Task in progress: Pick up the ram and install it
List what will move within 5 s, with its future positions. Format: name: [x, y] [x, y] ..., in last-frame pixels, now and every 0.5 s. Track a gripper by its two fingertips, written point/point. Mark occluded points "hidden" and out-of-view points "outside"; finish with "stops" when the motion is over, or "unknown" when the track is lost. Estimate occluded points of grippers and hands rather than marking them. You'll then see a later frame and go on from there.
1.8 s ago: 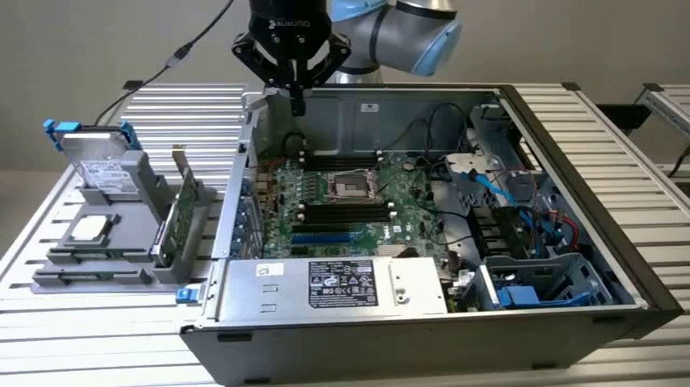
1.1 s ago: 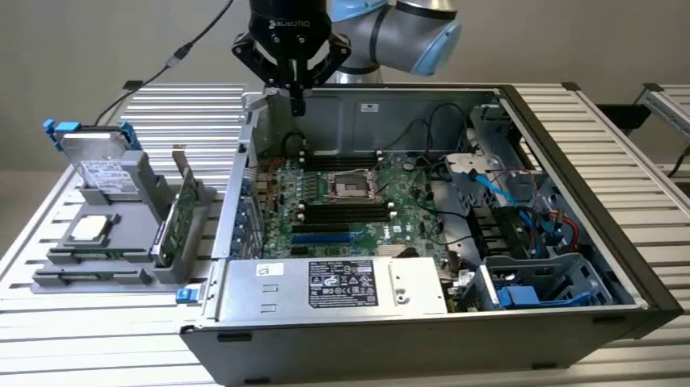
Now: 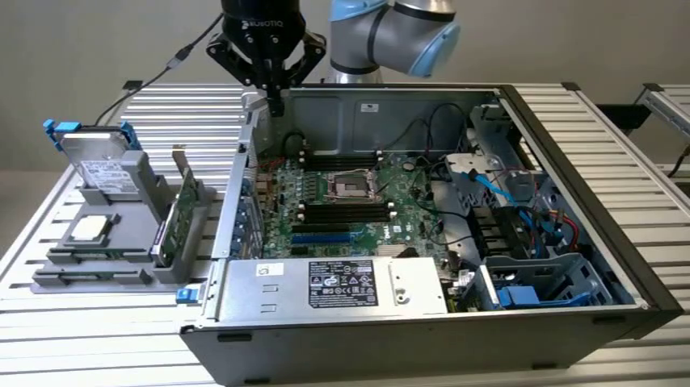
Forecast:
gripper: [273, 111]/[272, 111] [254, 111]/[254, 111] [236, 111]/[236, 111] [217, 112]/[217, 112] [198, 114]/[198, 114] [180, 115]/[179, 115] [161, 117]/[161, 117] [142, 119]/[142, 119] [123, 121]/[123, 121] [104, 124]/[104, 124] [90, 130]/[90, 130]

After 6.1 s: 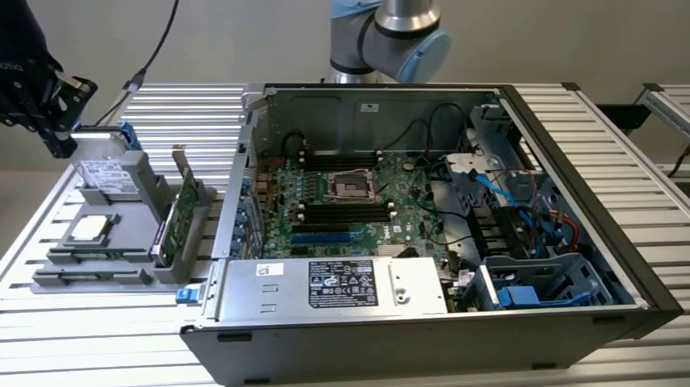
gripper: [66, 149]/[66, 149] [58, 156]/[58, 156] [58, 156]/[58, 156] [58, 156]/[58, 156] [58, 156]/[58, 156] [57, 156]/[57, 156] [57, 157]/[57, 157] stops

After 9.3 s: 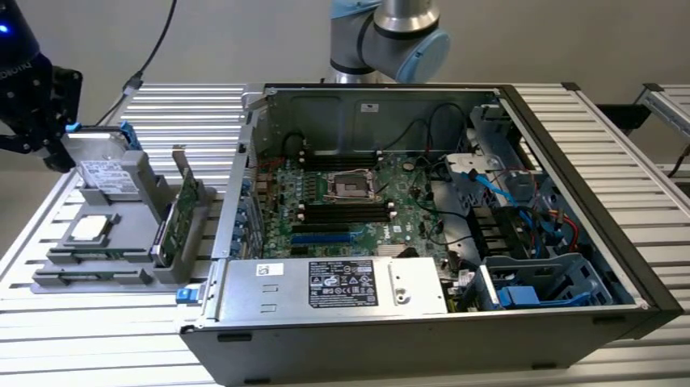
gripper: [61, 167]/[61, 167] [62, 167]/[62, 167] [65, 166]/[60, 170] [67, 164]/[59, 173] [66, 165]/[59, 173] [64, 165]/[57, 173] [54, 165]/[47, 174] [47, 164]/[38, 175] [50, 167]/[38, 181] [53, 173]/[42, 187] [57, 180]/[46, 194]

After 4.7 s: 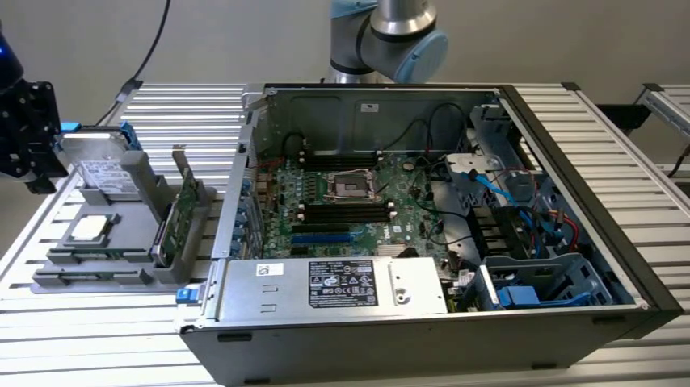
gripper: [55, 176]/[44, 190] [58, 182]/[47, 196] [62, 188]/[52, 202] [66, 193]/[56, 207] [70, 198]/[60, 212] [74, 203]/[64, 217] [77, 208]/[68, 221] [81, 212]/[72, 226] [82, 219]/[74, 232] [82, 228]/[74, 242] [82, 237]/[74, 252]

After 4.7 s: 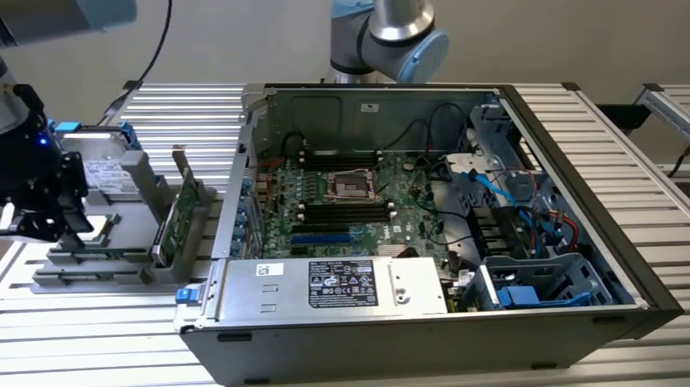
gripper: [82, 232]/[73, 246] [83, 241]/[74, 255] [84, 248]/[75, 263] [84, 256]/[76, 271] [85, 260]/[77, 275] [86, 263]/[78, 278] [91, 266]/[83, 281] [95, 268]/[88, 283] [98, 267]/[91, 282] stops

